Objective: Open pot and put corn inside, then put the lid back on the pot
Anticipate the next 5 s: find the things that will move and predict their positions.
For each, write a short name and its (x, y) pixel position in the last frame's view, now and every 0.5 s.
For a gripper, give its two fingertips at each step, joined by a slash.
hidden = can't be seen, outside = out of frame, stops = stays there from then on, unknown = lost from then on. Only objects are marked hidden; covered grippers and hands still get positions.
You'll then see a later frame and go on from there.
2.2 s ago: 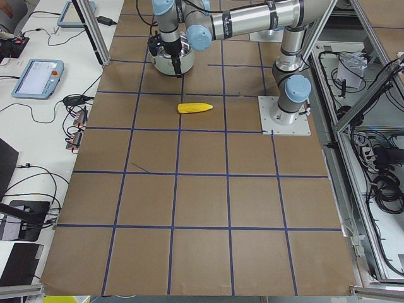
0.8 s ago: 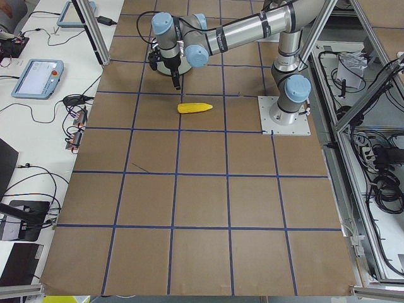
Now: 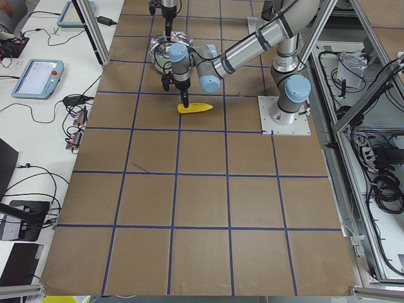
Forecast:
yellow corn cob: (194, 108) (194, 108) (194, 108) (194, 107) (191, 108) (186, 94) (179, 69) (173, 44) (172, 41) (170, 42) (171, 46)
glass pot lid: (172, 43) (172, 43) (171, 43) (171, 42) (170, 33) hidden hidden hidden hidden hidden hidden
robot's left gripper: (187, 108)/(185, 95) (189, 111)/(187, 99) (190, 112)/(188, 100) (188, 111)/(187, 103) (183, 109)/(183, 107) (179, 102)/(179, 100) (171, 73)/(170, 71) (167, 46)/(166, 44) (168, 40)/(167, 38) (164, 43)/(164, 41) (165, 45)/(163, 39)
robot's right gripper: (169, 43)/(171, 33) (169, 46)/(171, 36) (171, 44)/(173, 35) (170, 42)/(171, 37) (169, 35)/(170, 30) (166, 20)/(166, 14) (165, 9)/(164, 5) (168, 12)/(167, 8) stops

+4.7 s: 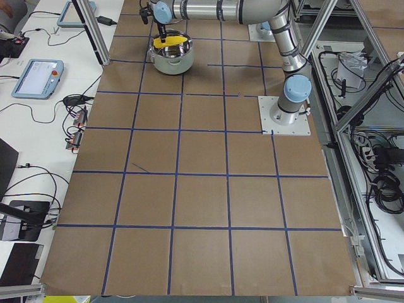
yellow corn cob: (170, 42) (171, 49) stops
robot's left gripper: (163, 43)/(163, 42) (165, 45)/(162, 37) (161, 48)/(159, 36) (154, 57)/(154, 45) (165, 65)/(165, 52) (174, 63)/(173, 50) stops
robot's right gripper: (169, 13)/(169, 9) (168, 12)/(168, 8) (165, 6)/(165, 2) (165, 5)/(165, 0) (173, 22)/(173, 17) (174, 35)/(174, 29) (171, 40)/(172, 34) stops

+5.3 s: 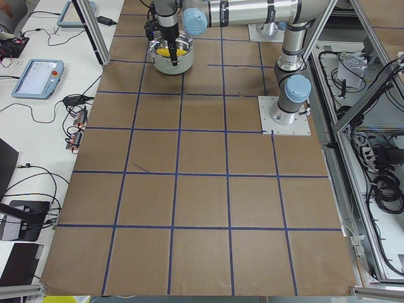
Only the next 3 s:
robot's right gripper: (171, 42)/(171, 37) (171, 43)/(171, 35) (172, 32)/(172, 21) (182, 1)/outside outside outside outside

